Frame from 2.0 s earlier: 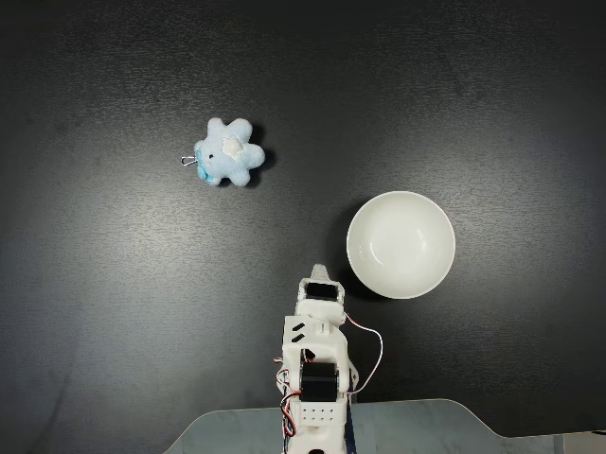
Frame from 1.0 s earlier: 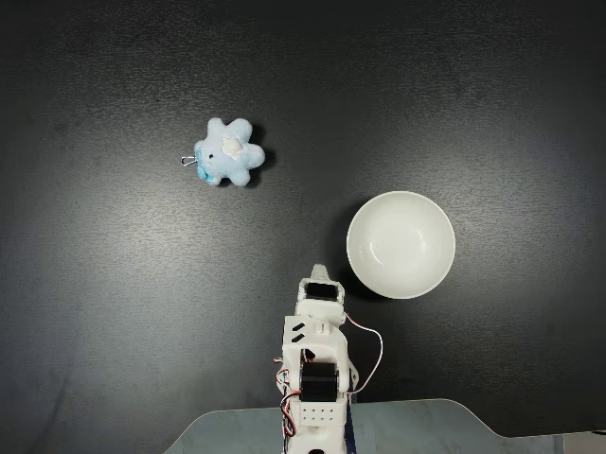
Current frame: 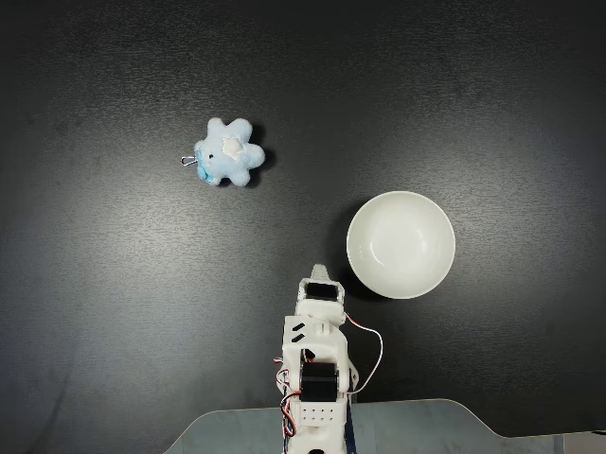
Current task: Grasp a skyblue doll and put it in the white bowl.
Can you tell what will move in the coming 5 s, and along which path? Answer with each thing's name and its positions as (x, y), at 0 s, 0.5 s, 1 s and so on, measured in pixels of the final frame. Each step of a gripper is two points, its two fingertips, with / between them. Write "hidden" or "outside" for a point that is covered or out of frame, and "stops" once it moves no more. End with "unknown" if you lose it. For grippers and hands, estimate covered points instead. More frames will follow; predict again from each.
white robot gripper: (319, 266)/(319, 269) (319, 266)/(319, 269) (313, 264)/(313, 268) (276, 242)/(277, 246) (239, 215)/(241, 219) (211, 151)/(214, 158) (214, 148)/(223, 170) (216, 145)/(232, 181) (219, 142)/(241, 193) (212, 138)/(239, 187) (206, 133)/(236, 181)

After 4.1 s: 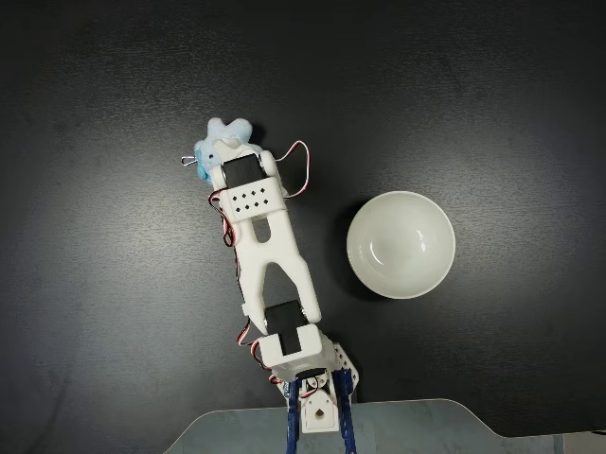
sky-blue plush doll: (228, 152) (228, 152) (228, 152) (228, 152) (228, 152) (228, 152) (230, 153) (214, 157) (156, 164) (200, 163) (332, 156)
white robot gripper: (217, 142)/(241, 192) (211, 137)/(239, 186) (205, 132)/(236, 181) (201, 128)/(234, 176) (202, 130)/(234, 177) (201, 128)/(233, 174) (211, 137)/(232, 170) (206, 153)/(213, 167) (150, 159)/(157, 170) (194, 153)/(199, 162) (326, 134)/(326, 146)

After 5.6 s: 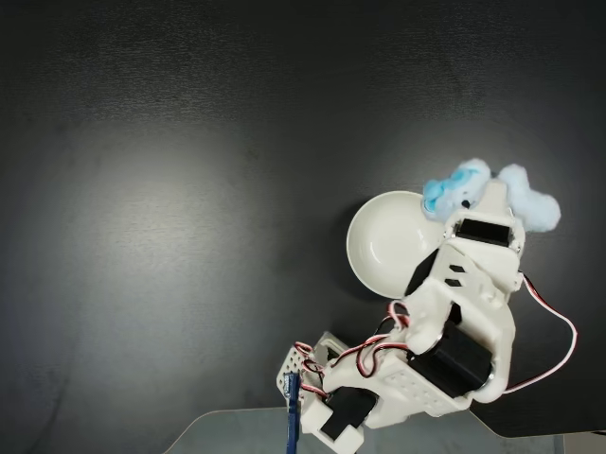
sky-blue plush doll: (489, 203) (427, 257) (405, 272) (401, 259) (394, 248) (392, 243) (395, 246) stops
white robot gripper: (496, 181)/(488, 193) (433, 239)/(428, 251) (408, 262)/(405, 271) (404, 249)/(401, 259) (396, 239)/(393, 249) (398, 216)/(390, 245) (425, 194)/(406, 247) (410, 171)/(397, 225) (366, 183)/(362, 221) (325, 220)/(324, 240) (299, 248)/(300, 254)

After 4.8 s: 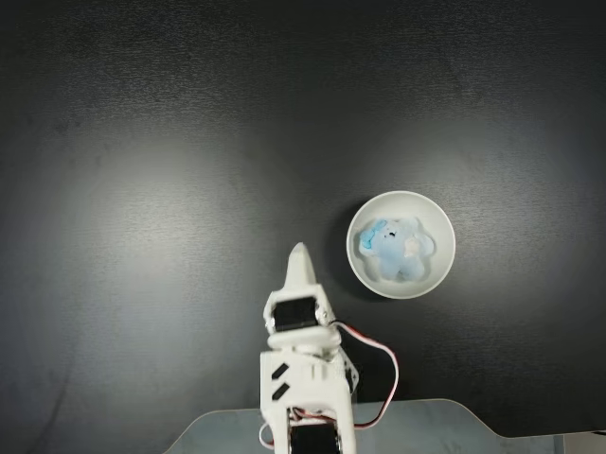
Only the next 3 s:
white robot gripper: (300, 243)/(301, 251) (296, 256)/(297, 260) (299, 262)/(299, 265) (309, 263)/(309, 266) stops

